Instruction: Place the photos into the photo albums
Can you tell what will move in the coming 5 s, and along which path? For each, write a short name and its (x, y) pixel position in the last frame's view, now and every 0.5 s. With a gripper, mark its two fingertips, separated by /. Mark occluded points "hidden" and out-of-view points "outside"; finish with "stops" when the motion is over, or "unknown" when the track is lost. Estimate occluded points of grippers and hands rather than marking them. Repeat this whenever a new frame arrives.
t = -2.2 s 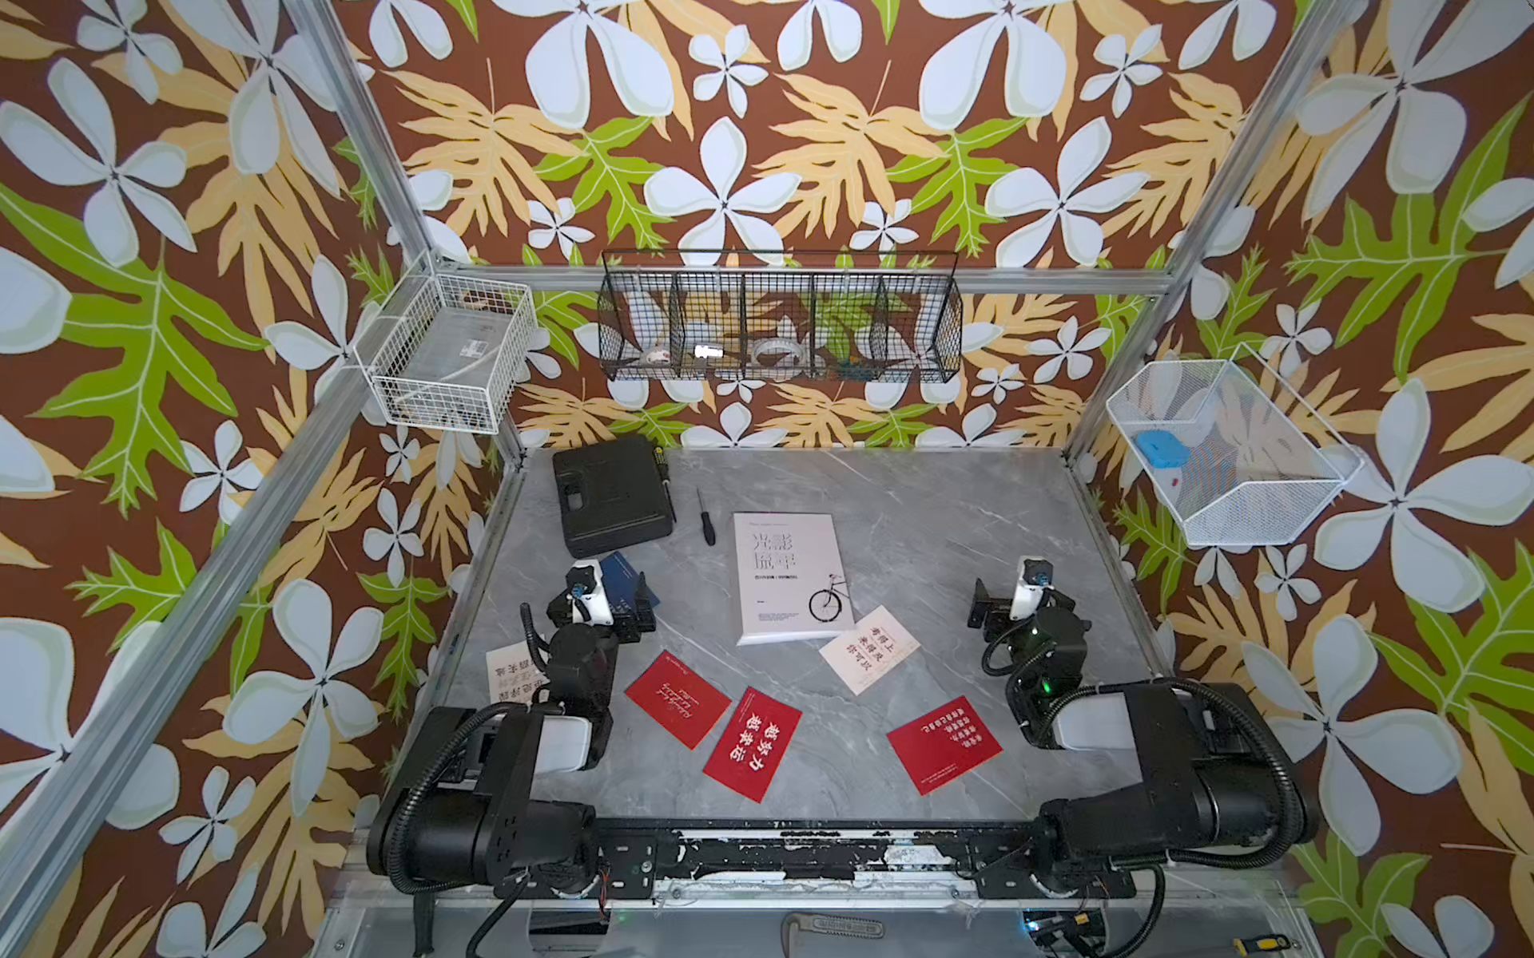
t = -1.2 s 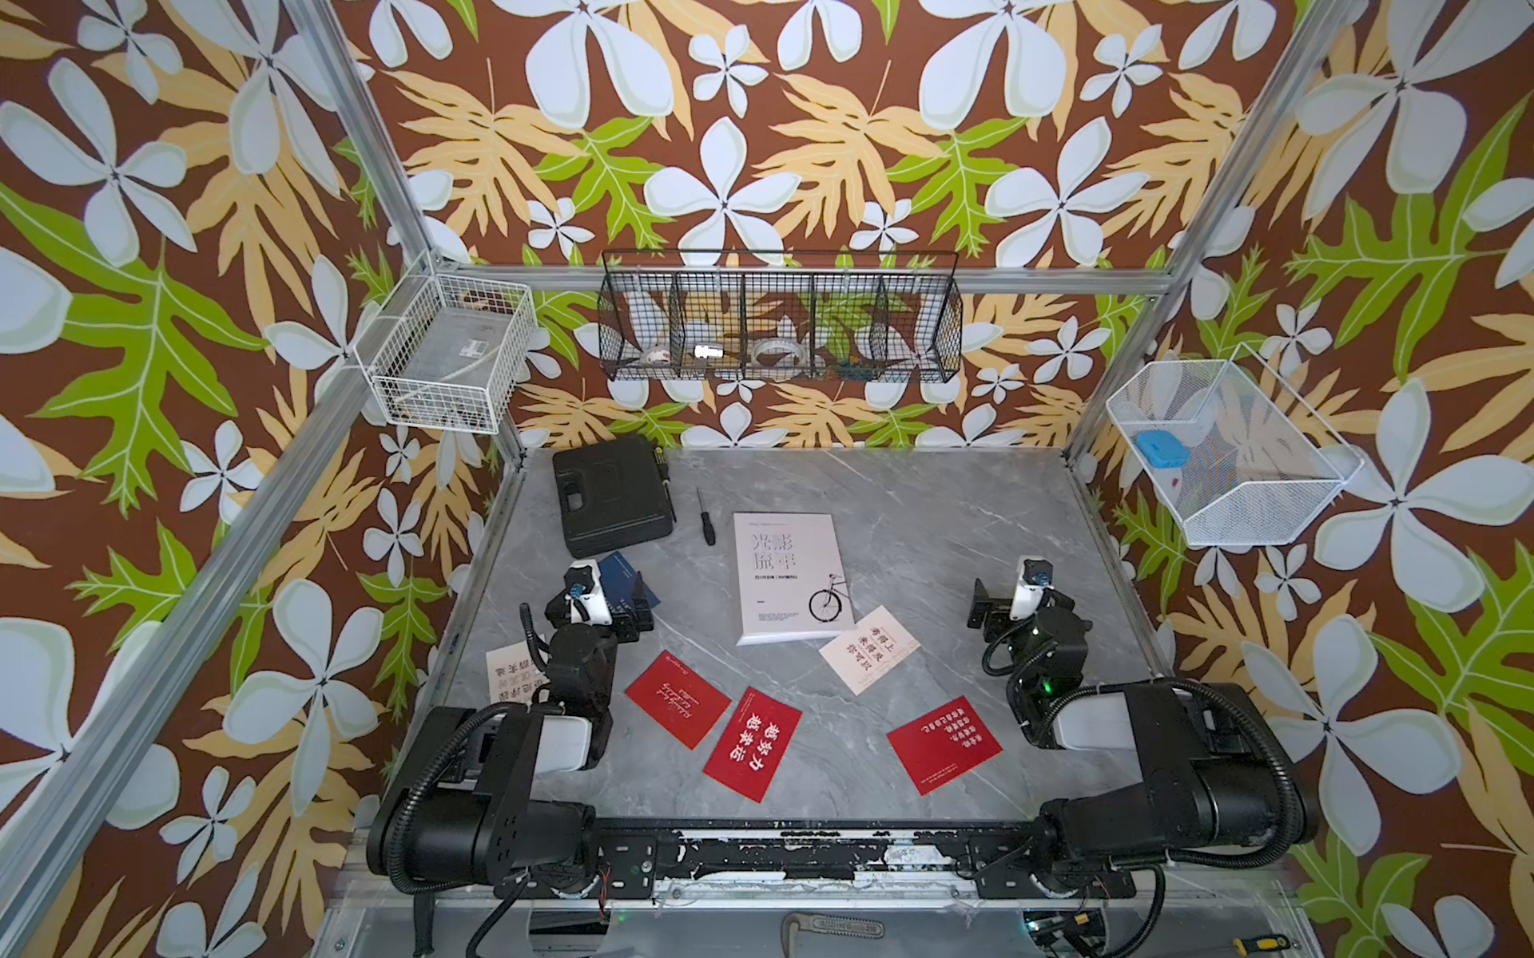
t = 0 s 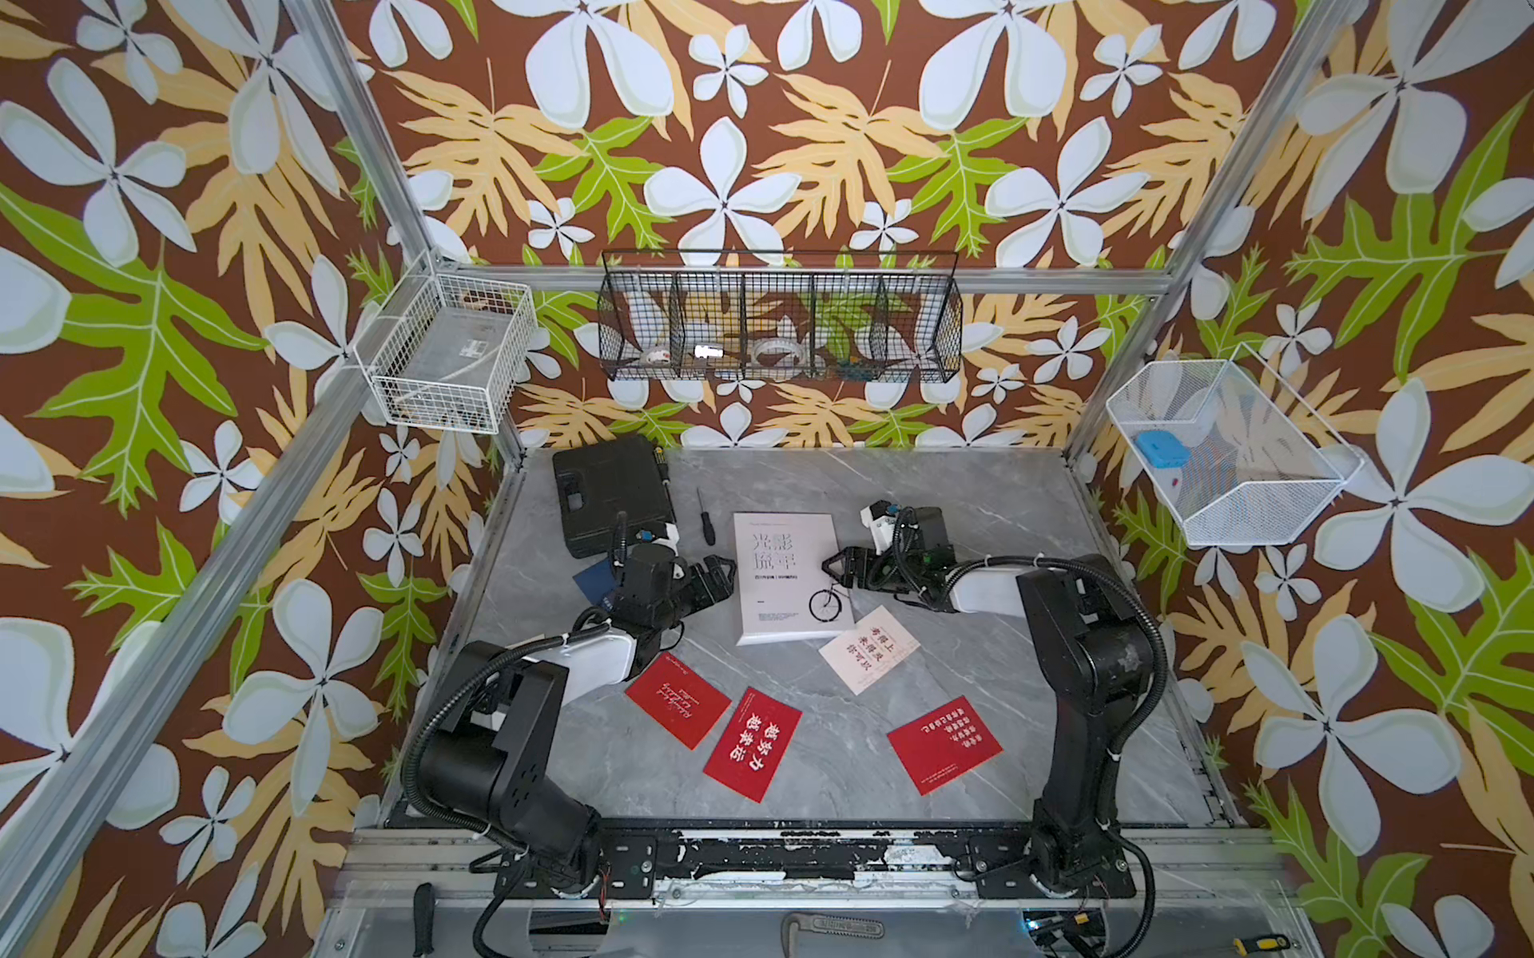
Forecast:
white photo album with bicycle cover: (791, 577) (790, 576) (786, 573) (786, 574) (788, 570) (790, 551) (835, 540) (854, 539) (856, 540) (856, 541) (880, 541)
robot's left gripper: (694, 581)/(733, 563) (722, 585)/(757, 569) (727, 582)/(760, 566) (727, 584)/(759, 568) (730, 584)/(759, 568) (737, 573)/(764, 557) (802, 556)/(827, 543) (770, 548)/(801, 534) (730, 565)/(766, 550) (778, 556)/(809, 544) (830, 559)/(849, 546)
robot's right gripper: (824, 567)/(852, 571) (814, 566)/(834, 575) (813, 555)/(830, 563) (815, 556)/(828, 563) (808, 548)/(821, 556) (811, 526)/(813, 526) (865, 507)/(868, 508) (859, 488)/(862, 488) (842, 485)/(846, 485) (828, 483)/(831, 483) (845, 486)/(848, 485)

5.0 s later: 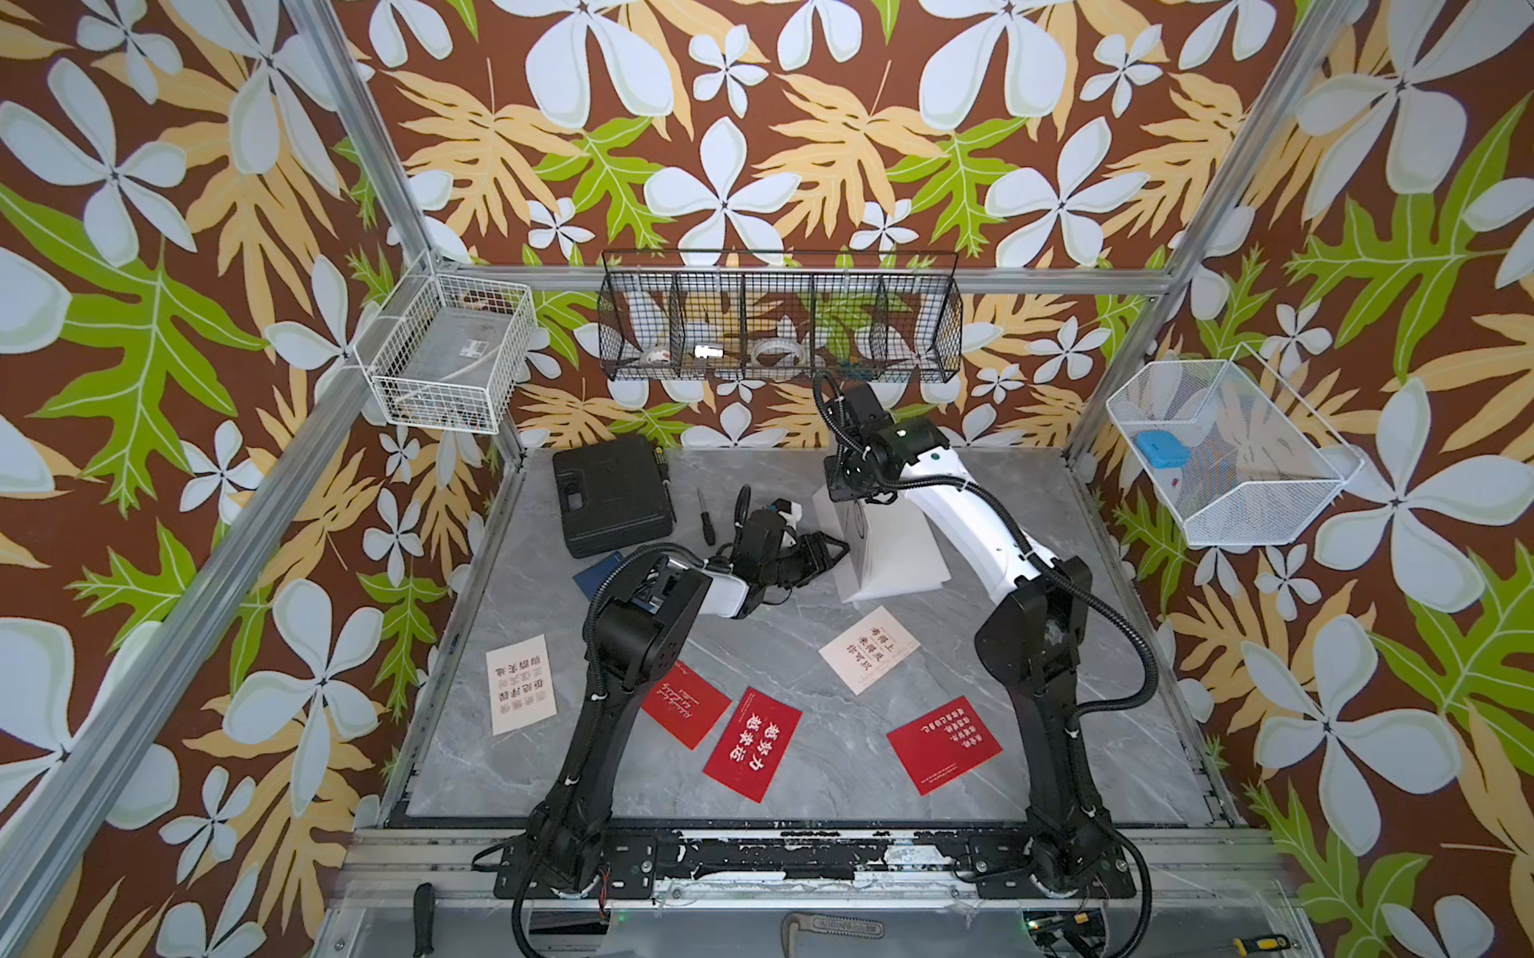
white photo album with bicycle cover: (880, 541) (872, 536) (836, 540) (823, 548) (825, 558) (829, 558) (844, 558) (874, 555) stops
robot's left gripper: (830, 559)/(849, 546) (753, 544)/(776, 529) (663, 510)/(697, 494) (645, 502)/(684, 488) (700, 546)/(738, 535) (695, 579)/(732, 563) (734, 573)/(752, 564) (767, 545)/(787, 537) (766, 535)/(806, 533) (828, 586)/(863, 597) (829, 616)/(855, 628)
robot's right gripper: (845, 486)/(848, 485) (835, 492)/(838, 492) (756, 530)/(790, 523) (710, 525)/(750, 517) (814, 536)/(853, 530) (828, 539)/(868, 536) (843, 544)/(883, 544) (877, 544)/(919, 550) (892, 532)/(940, 541) (909, 637)/(943, 667) (899, 632)/(923, 666)

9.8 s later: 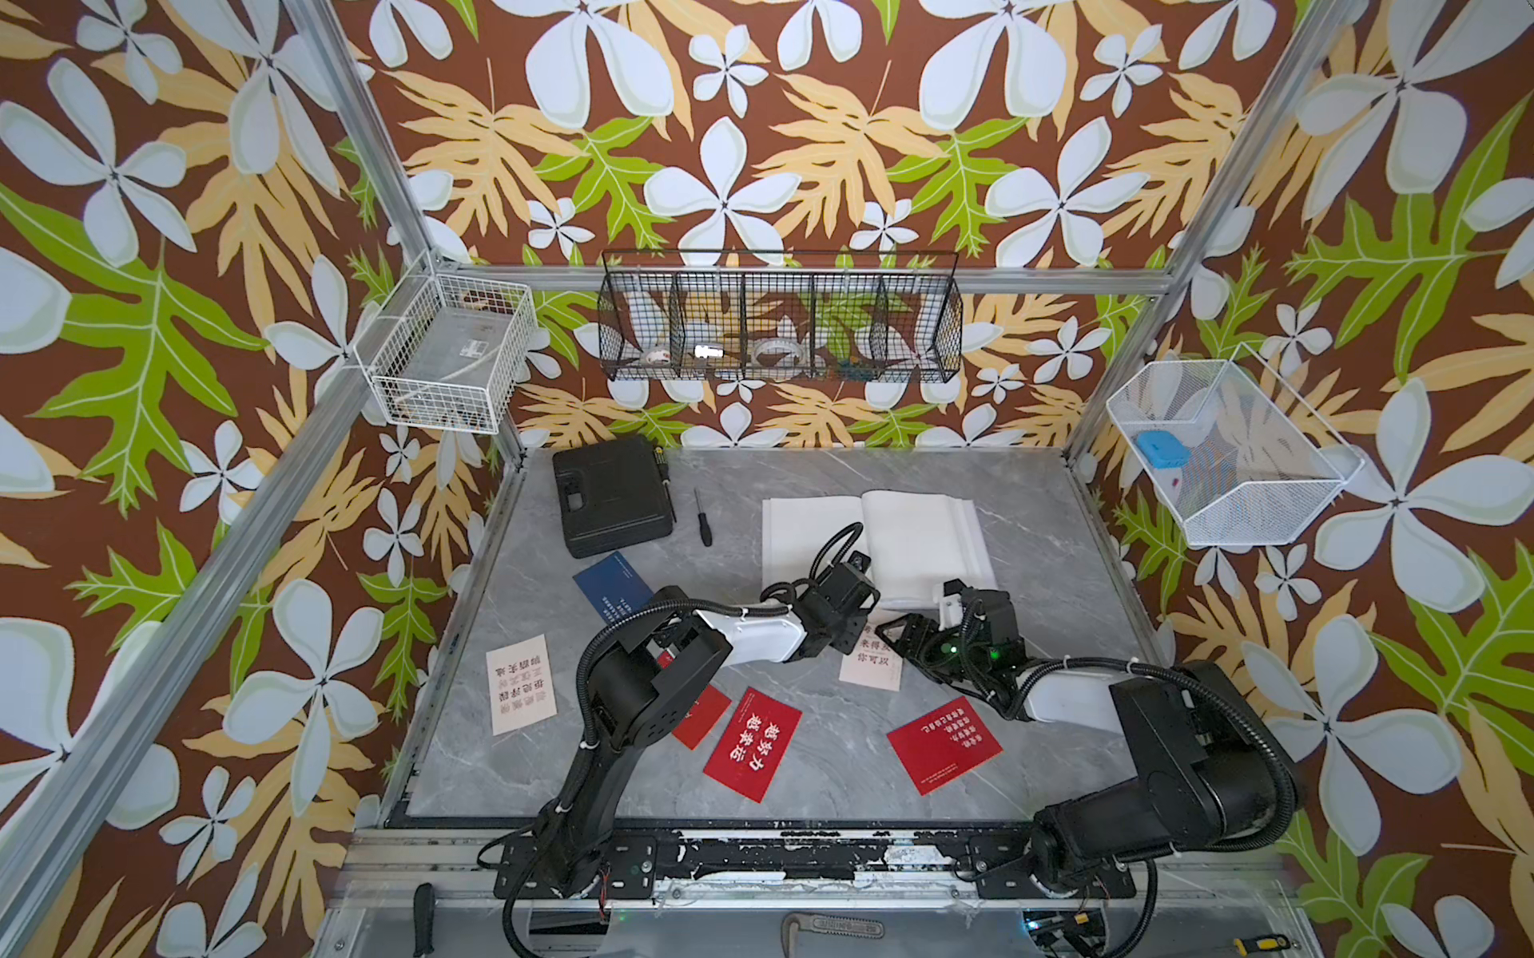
pale pink card with red characters: (875, 649) (870, 649) (873, 642) (884, 605) (895, 512) (892, 475) (894, 476) (890, 477) (899, 486) (905, 505) (904, 514)
robot's left gripper: (826, 621)/(849, 634) (826, 620)/(850, 634) (823, 620)/(853, 637) (800, 588)/(840, 599) (836, 538)/(869, 525) (856, 505)/(876, 488) (861, 495)/(874, 484) (866, 490)/(870, 486) (876, 491)/(877, 491) (882, 510)/(883, 510) (882, 517)/(883, 517)
robot's right gripper: (878, 632)/(900, 650) (888, 648)/(896, 654) (892, 646)/(893, 647) (906, 607)/(907, 607) (906, 501)/(907, 501) (907, 479)/(907, 480) (907, 486)/(907, 486) (904, 488)/(904, 488) (936, 465)/(961, 485) (924, 483)/(951, 495) (919, 504)/(935, 512)

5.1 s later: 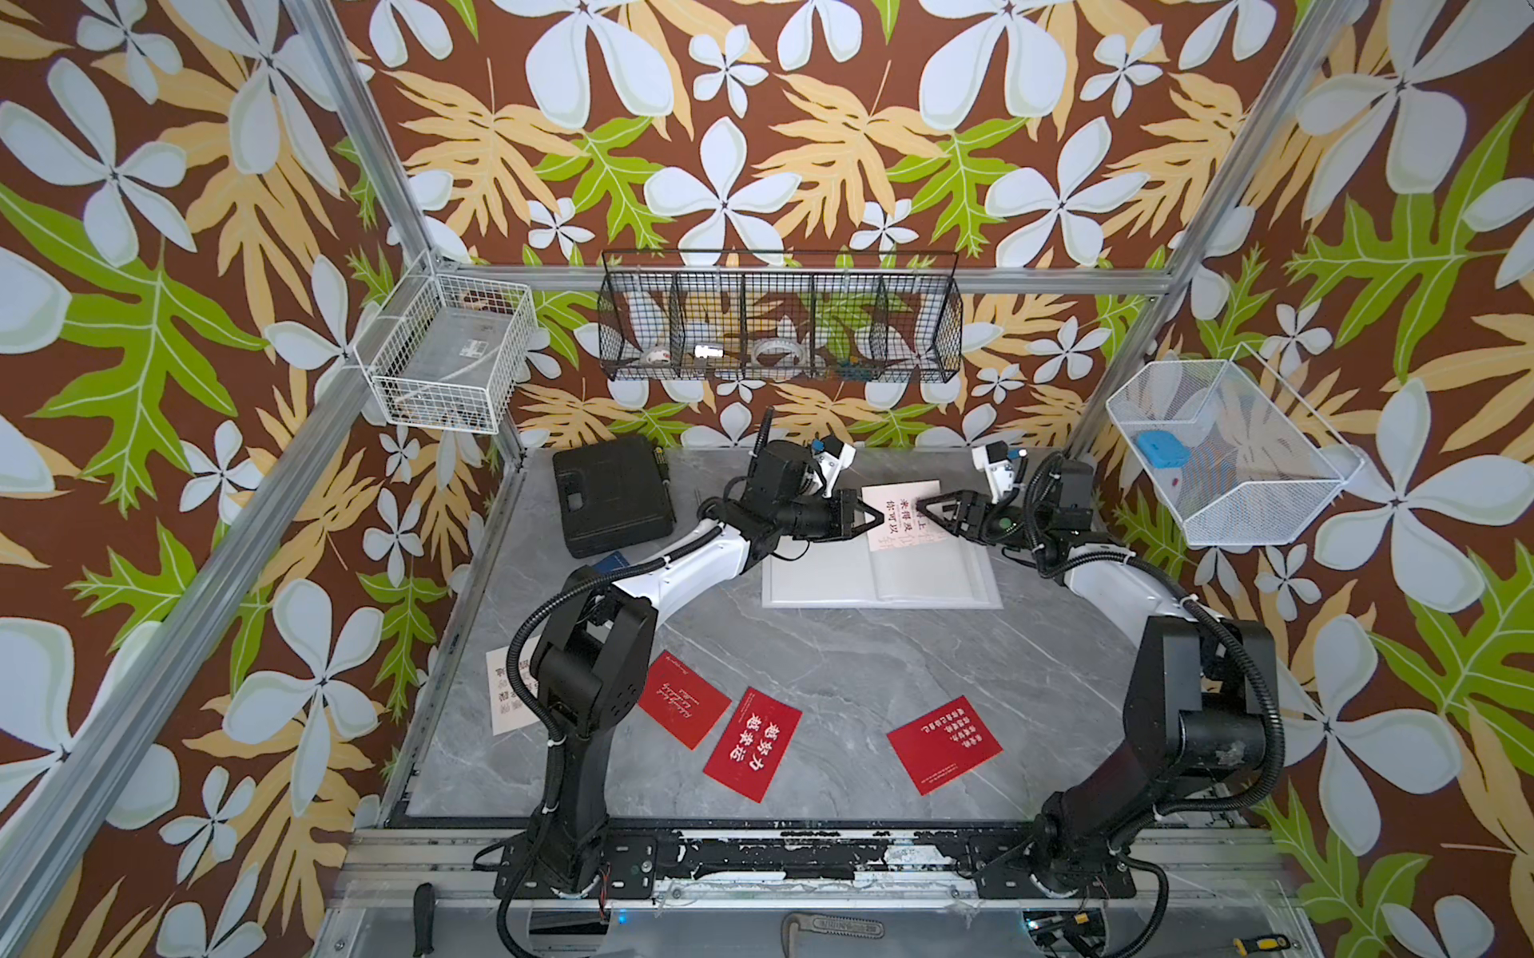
pale pink card with red characters: (904, 515) (896, 515) (897, 520) (900, 530) (902, 539) (902, 550) (899, 562) (893, 570) (885, 570) (880, 570) (867, 572)
robot's left gripper: (881, 516)/(882, 516) (869, 518)/(870, 518) (861, 519)/(868, 518) (815, 498)/(851, 495) (790, 545)/(824, 544) (782, 548)/(814, 548) (779, 549)/(811, 549) (776, 554)/(808, 553) (771, 560)/(804, 558) stops
robot's right gripper: (918, 505)/(933, 511) (921, 511)/(926, 514) (923, 516)/(924, 516) (921, 524)/(922, 525) (916, 537)/(917, 537) (915, 544)/(915, 544) (920, 555)/(921, 555) (912, 566)/(912, 566) (892, 556)/(927, 566) (864, 553)/(913, 562) (838, 554)/(887, 560)

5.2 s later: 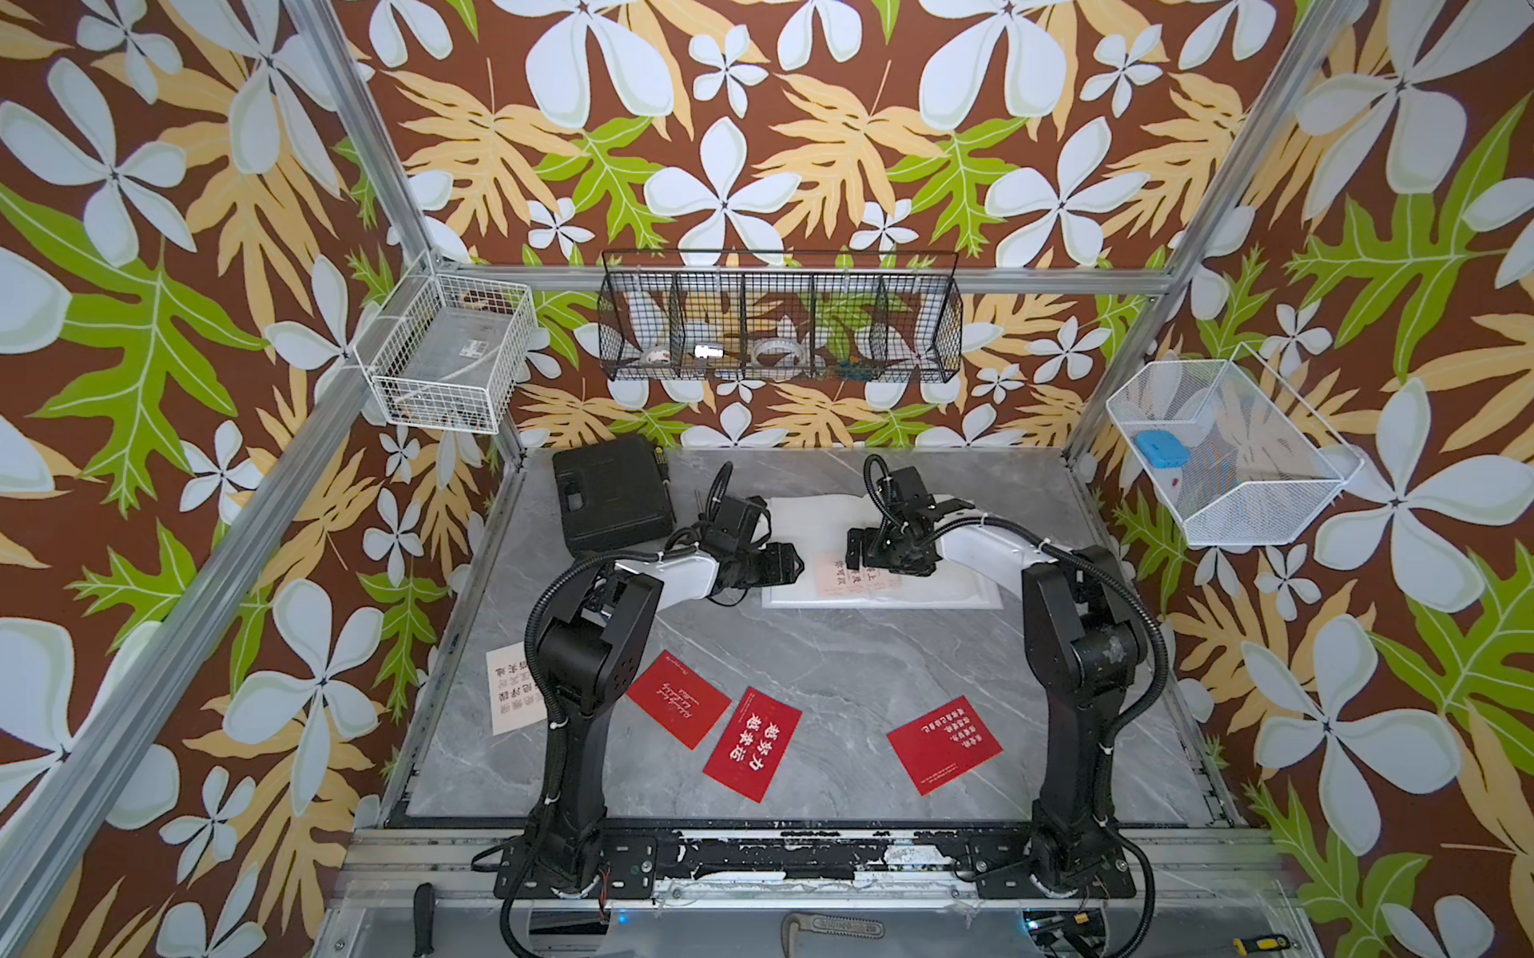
pale pink card with red characters: (860, 572) (857, 572) (851, 572) (837, 572) stops
robot's left gripper: (771, 572)/(803, 568) (769, 574)/(801, 570) (769, 576)/(800, 573) (769, 576)/(801, 573) (769, 576)/(801, 572) (769, 575)/(800, 571) (764, 575)/(797, 571) (742, 570)/(784, 570) (727, 662)/(770, 677) (722, 694)/(767, 717) (735, 689)/(783, 710)
robot's right gripper: (848, 559)/(897, 565) (852, 556)/(904, 559) (846, 562)/(898, 565) (821, 563)/(872, 564) (811, 567)/(860, 569) (846, 560)/(896, 563) (888, 562)/(937, 566) (895, 547)/(945, 552) (857, 617)/(908, 617) (856, 614)/(907, 615) (865, 621)/(918, 622)

